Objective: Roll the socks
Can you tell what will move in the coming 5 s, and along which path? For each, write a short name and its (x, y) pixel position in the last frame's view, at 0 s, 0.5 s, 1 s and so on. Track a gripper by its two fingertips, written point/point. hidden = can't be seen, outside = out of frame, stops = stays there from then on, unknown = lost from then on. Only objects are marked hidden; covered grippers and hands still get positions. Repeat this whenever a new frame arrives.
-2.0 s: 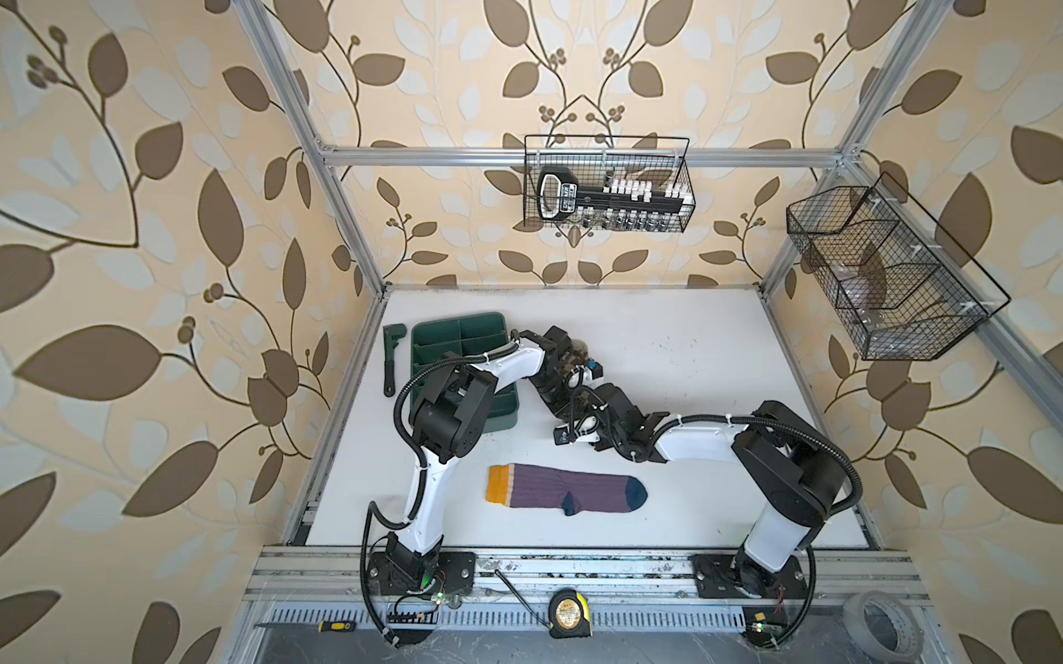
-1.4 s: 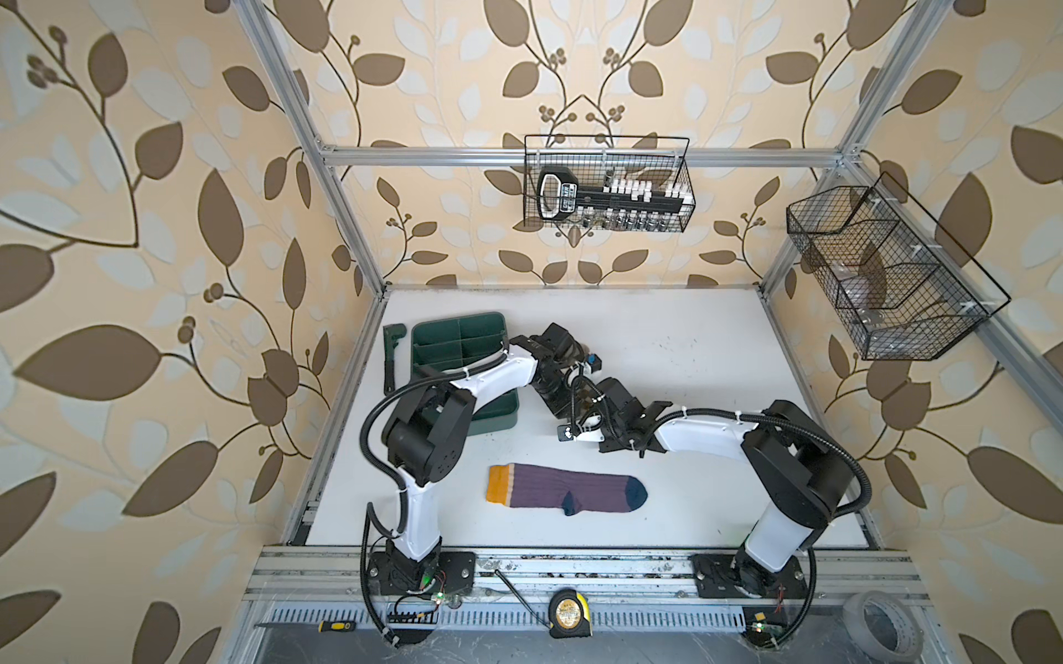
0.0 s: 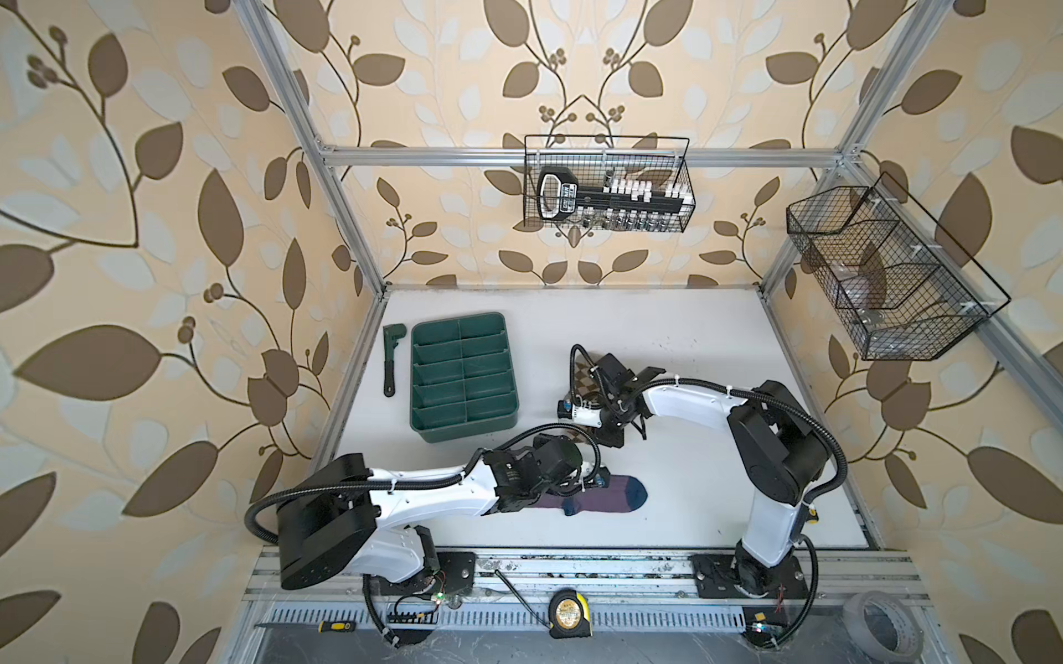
robot's left gripper: (564, 438)/(561, 461) (569, 430)/(569, 446) (574, 438)/(574, 439) (570, 425)/(570, 426) (577, 426)/(577, 427) (576, 428)/(576, 429) (576, 428)/(576, 428) (573, 412)/(580, 424) (520, 348)/(541, 375) (568, 416)/(572, 451) (581, 435)/(582, 460)
robot's right gripper: (590, 443)/(591, 435) (590, 442)/(591, 435) (591, 439)/(592, 431) (625, 403)/(638, 385) (628, 398)/(641, 379) (601, 444)/(599, 423) (588, 423)/(586, 410) (595, 425)/(595, 423) (607, 452)/(607, 450) (602, 446)/(602, 444) (594, 441)/(594, 440)

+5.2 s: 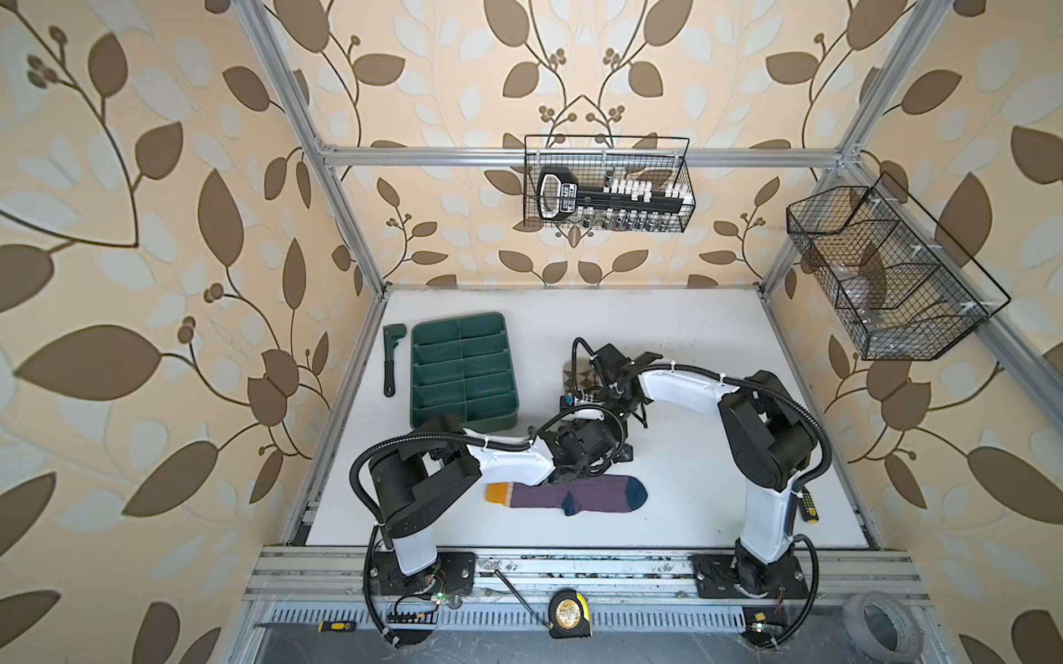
robot's left gripper: (579, 432)/(580, 448) (578, 435)/(578, 436) (569, 421)/(570, 423) (570, 430)/(570, 432) (567, 428)/(568, 429) (568, 429)/(569, 430) (559, 401)/(567, 412) (575, 369)/(585, 378) (577, 355)/(590, 366) (491, 294)/(539, 320) (561, 421)/(566, 466)
robot's right gripper: (594, 439)/(594, 437) (595, 435)/(596, 427) (644, 399)/(654, 385) (631, 396)/(644, 374) (592, 442)/(589, 420) (581, 425)/(579, 417) (589, 421)/(589, 420) (604, 433)/(604, 432) stops

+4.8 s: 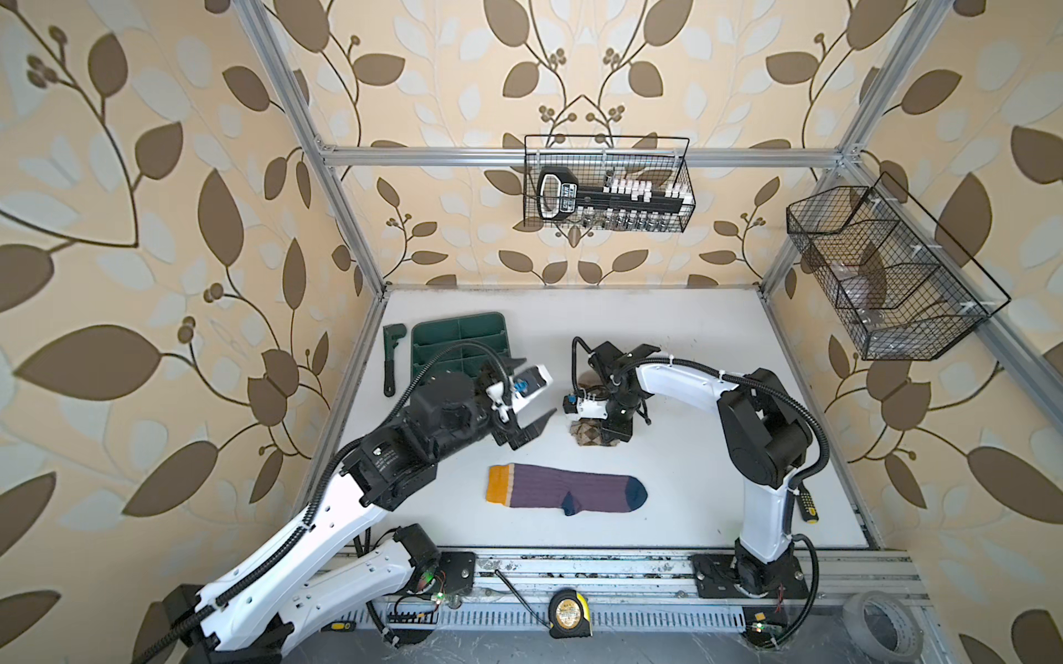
robot's left gripper: (528, 364)/(555, 410) (569, 423)/(571, 459) (588, 421)/(591, 445) (587, 432)/(588, 439) (586, 431)/(587, 436) (587, 431)/(589, 435) (588, 434)/(591, 437) (587, 432)/(591, 436) (548, 372)/(565, 389) (533, 376)/(550, 417) (584, 431)/(577, 465)
robot's right gripper: (605, 440)/(605, 439) (605, 440)/(605, 439) (604, 439)/(604, 439) (607, 434)/(610, 420) (660, 366)/(677, 353) (613, 421)/(620, 394) (603, 440)/(601, 417) (599, 431)/(598, 423) stops

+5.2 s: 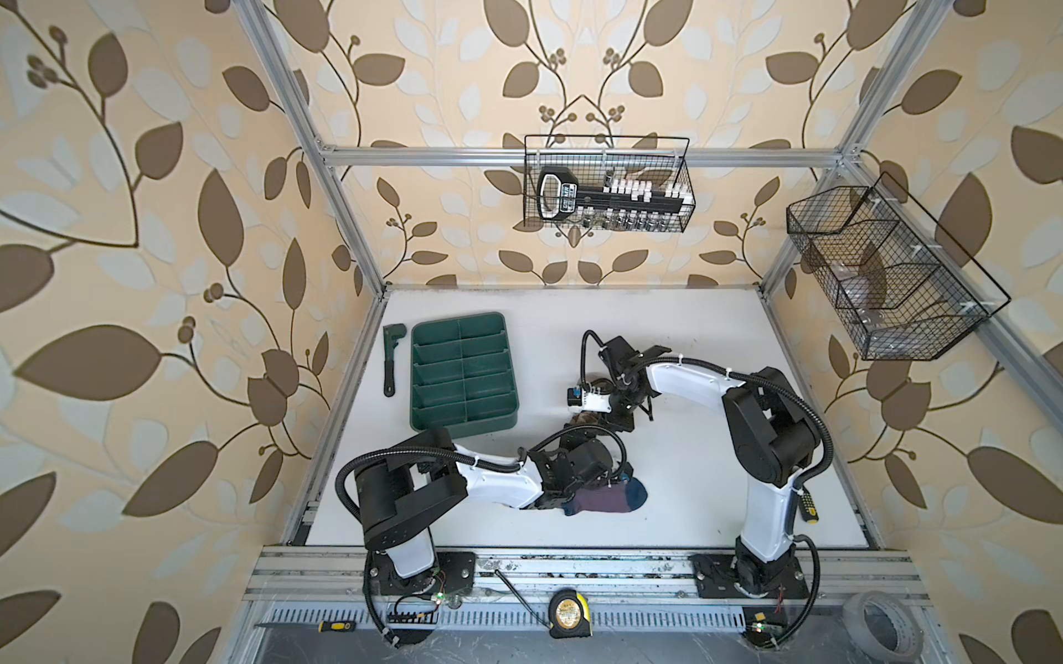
robot's left gripper: (584, 424)/(579, 454) (581, 419)/(581, 431) (580, 438)/(580, 446) (582, 430)/(584, 436) (583, 432)/(586, 437) (582, 435)/(585, 440) (581, 435)/(585, 442) (555, 398)/(567, 417) (506, 349)/(535, 385) (572, 422)/(569, 458) (572, 414)/(572, 436)
robot's right gripper: (600, 434)/(600, 427) (600, 434)/(600, 426) (612, 420)/(626, 386) (667, 367)/(709, 347) (610, 449)/(616, 406) (603, 447)/(598, 418) (598, 426)/(596, 416) (599, 427)/(598, 423) (598, 428)/(597, 426) (589, 427)/(589, 422) (587, 432)/(586, 426)

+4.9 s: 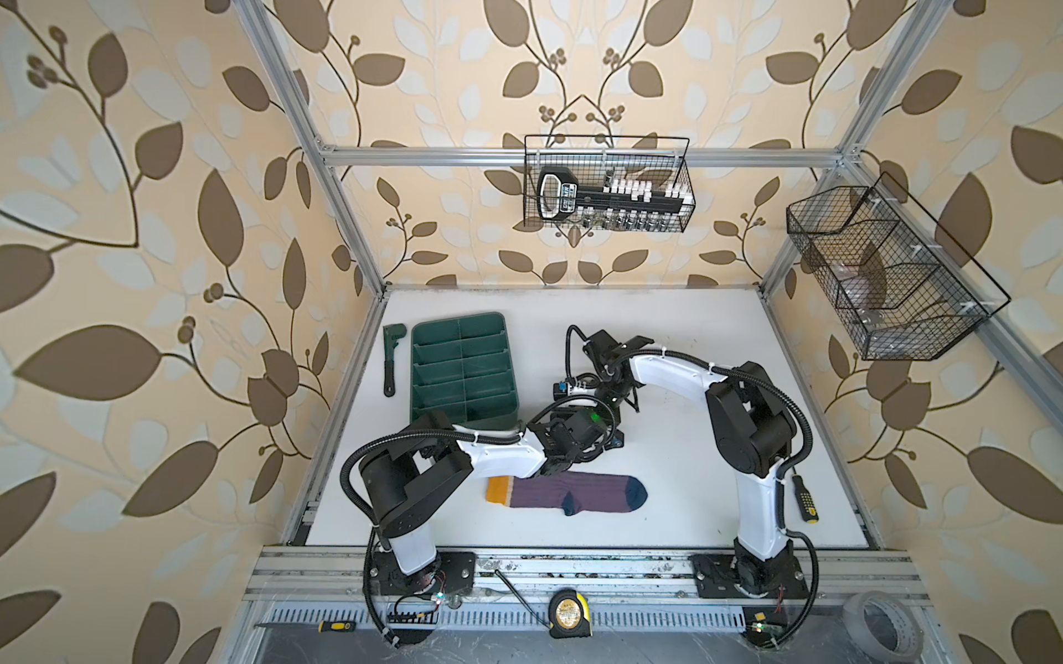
robot's left gripper: (572, 411)/(572, 437) (577, 425)/(577, 433) (583, 421)/(584, 428) (586, 419)/(589, 424) (587, 420)/(590, 425) (587, 421)/(590, 425) (587, 421)/(590, 426) (567, 406)/(582, 424) (537, 372)/(564, 398) (548, 409)/(565, 446) (573, 423)/(582, 460)
robot's right gripper: (587, 430)/(587, 425) (594, 428)/(594, 414) (638, 383)/(665, 355) (664, 363)/(699, 353) (621, 452)/(619, 423) (605, 425)/(603, 402) (601, 416)/(599, 400) (599, 422)/(599, 420) (606, 427)/(606, 425) (602, 438)/(603, 436) (599, 452)/(599, 451)

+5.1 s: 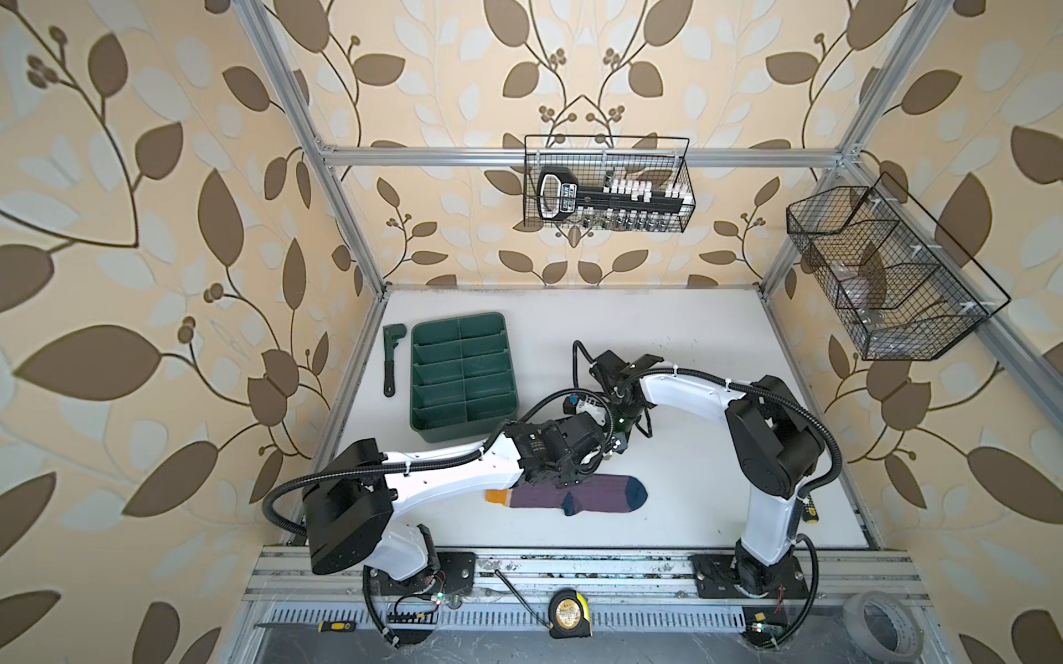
brown argyle sock: (598, 418) (601, 423) hidden hidden (605, 448) (606, 449) (604, 444) (602, 441) (605, 438) hidden (628, 437)
robot's left gripper: (572, 429)/(580, 466) (581, 433)/(591, 470) (592, 447)/(595, 457) (602, 449)/(606, 468) (584, 434)/(595, 465) (567, 418)/(579, 455) (584, 437)/(590, 475) (589, 440)/(596, 467) (601, 446)/(602, 451) (610, 442)/(612, 447) (617, 436)/(619, 440)
robot's right gripper: (598, 453)/(599, 451) (599, 460)/(599, 459) (600, 462)/(600, 460) (609, 462)/(610, 459) (607, 457)/(609, 454) (605, 460)/(606, 459) (603, 460)/(604, 458) (603, 460)/(604, 458) (611, 450)/(615, 446) (636, 396)/(645, 391) (690, 378)/(706, 369)

